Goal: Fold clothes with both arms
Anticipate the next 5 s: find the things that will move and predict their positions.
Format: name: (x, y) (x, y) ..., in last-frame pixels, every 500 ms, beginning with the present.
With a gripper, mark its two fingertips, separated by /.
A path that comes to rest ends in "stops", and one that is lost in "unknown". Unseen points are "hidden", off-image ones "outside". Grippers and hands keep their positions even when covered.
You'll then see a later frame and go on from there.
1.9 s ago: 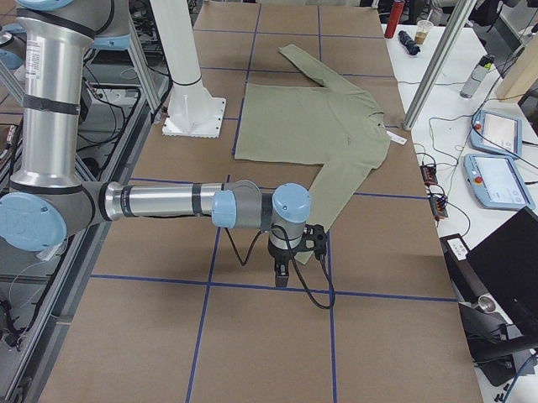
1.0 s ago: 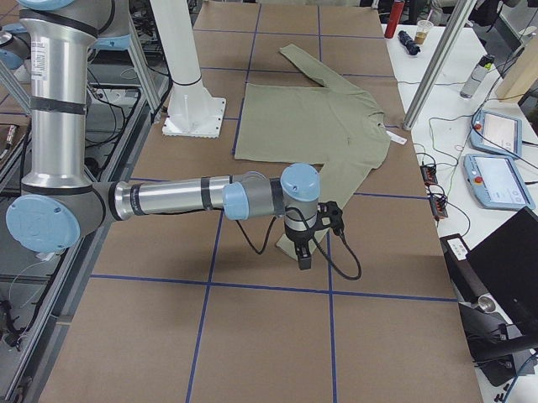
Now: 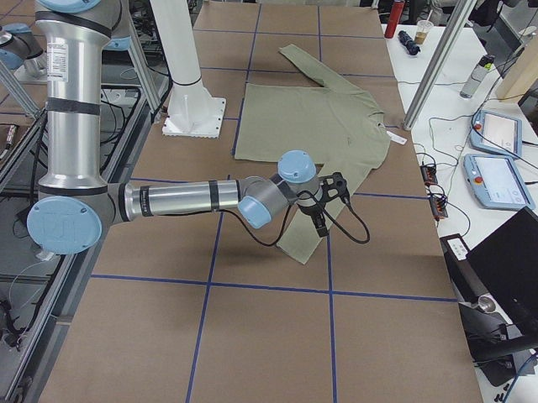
olive green long-sleeve shirt: (316, 137) (316, 137) (316, 137) (316, 137) (316, 137) (316, 137) (316, 137) (316, 137) (316, 133) (315, 129) (313, 125)
robot's right gripper: (316, 208)/(324, 232) (307, 231)/(310, 255) (304, 245)/(306, 269) (305, 244)/(308, 264) (304, 245)/(306, 264) (303, 246)/(305, 263) (303, 247)/(305, 258) (307, 241)/(307, 241) (322, 208)/(322, 208) (347, 155)/(347, 155) (364, 101)/(364, 101)

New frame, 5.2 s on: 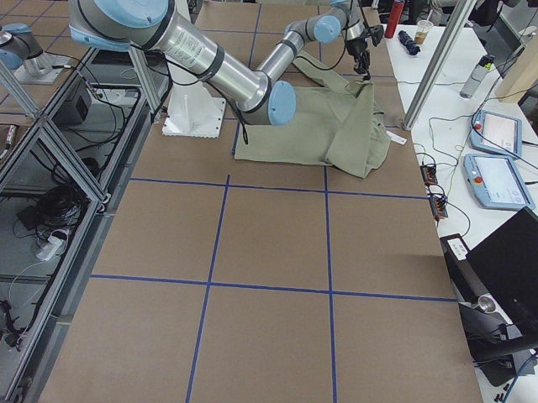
robot's left gripper: outside outside outside outside outside outside outside (304, 13)/(295, 20) (291, 31)/(281, 38) (288, 40)/(279, 46) (286, 46)/(278, 51)
robot's right gripper: (367, 82)/(367, 82) (358, 69)/(358, 69) (335, 66)/(335, 66) (333, 65)/(333, 65) (336, 63)/(335, 67) (341, 54)/(338, 65) (349, 70)/(349, 82) (352, 104)/(359, 120) (343, 123)/(350, 141) stops

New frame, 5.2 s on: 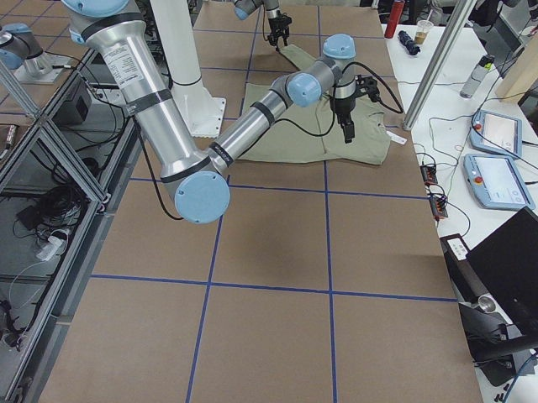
robot's left gripper: (285, 48)/(278, 52) (284, 50)/(283, 50) (299, 45)/(299, 45) (332, 46)/(332, 47) (347, 66)/(347, 67) (336, 106)/(336, 106) (319, 126)/(318, 126) (311, 129)/(308, 132) (326, 112)/(318, 120) (332, 76)/(324, 85) (327, 51)/(317, 60)
robot's right gripper: (341, 124)/(348, 142) (341, 124)/(348, 142) (340, 133)/(348, 151) (340, 151)/(351, 169) (340, 153)/(350, 172) (340, 154)/(351, 172) (340, 155)/(350, 174) (340, 155)/(350, 174) (341, 146)/(351, 164) (336, 125)/(341, 141) (331, 113)/(333, 124)

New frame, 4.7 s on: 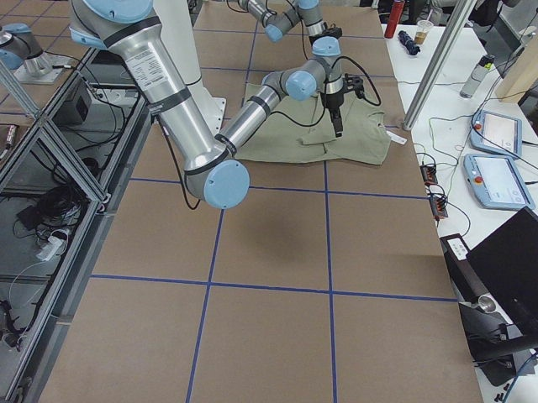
robot's left gripper: (331, 65)/(321, 74) (326, 48)/(315, 56) (322, 47)/(312, 54) stops
robot's right gripper: (334, 119)/(338, 134) (328, 114)/(330, 123) (320, 118)/(322, 125) (320, 120)/(321, 126) (319, 125)/(320, 130) (318, 128)/(319, 132) (319, 132)/(320, 133) (327, 138)/(327, 138) (327, 149)/(327, 149) (328, 151)/(328, 151) (330, 143)/(336, 147)

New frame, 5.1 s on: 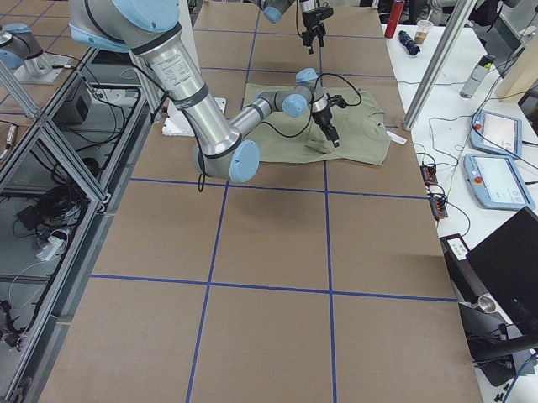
robot's left gripper: (321, 48)/(311, 55) (320, 46)/(312, 52) (307, 49)/(304, 54) (276, 68)/(277, 70) (253, 78)/(254, 80) (245, 84)/(246, 87) (243, 88)/(245, 90) (244, 87)/(245, 89) (244, 87)/(245, 89) (247, 86)/(248, 88) (248, 86)/(249, 87)
robot's right gripper: (330, 140)/(336, 146) (326, 122)/(331, 135) (300, 122)/(298, 138) (266, 125)/(260, 142) (252, 132)/(245, 149) stops

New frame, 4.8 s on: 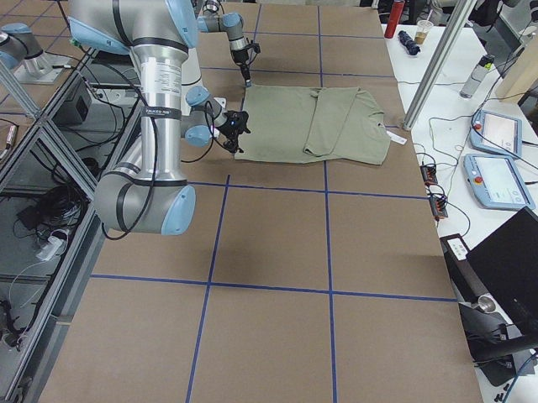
olive green long-sleeve shirt: (310, 125) (310, 125) (310, 125) (310, 125) (310, 125) (310, 125) (310, 125) (308, 122) (302, 117) (300, 114) (311, 118)
robot's left gripper: (248, 86)/(249, 87) (248, 87)/(249, 88) (249, 87)/(249, 87) (250, 87)/(250, 87) (249, 87)/(249, 87) (249, 87)/(249, 87) (249, 87)/(249, 87) (247, 82)/(247, 82) (239, 50)/(239, 50) (255, 42)/(255, 42) (291, 46)/(291, 47)
robot's right gripper: (249, 134)/(243, 152) (248, 135)/(242, 153) (247, 136)/(241, 153) (244, 147)/(237, 161) (241, 151)/(233, 164) (239, 151)/(235, 159) (239, 154)/(239, 154) (239, 143)/(239, 144) (231, 113)/(231, 113) (250, 99)/(250, 99) (289, 108)/(289, 108)

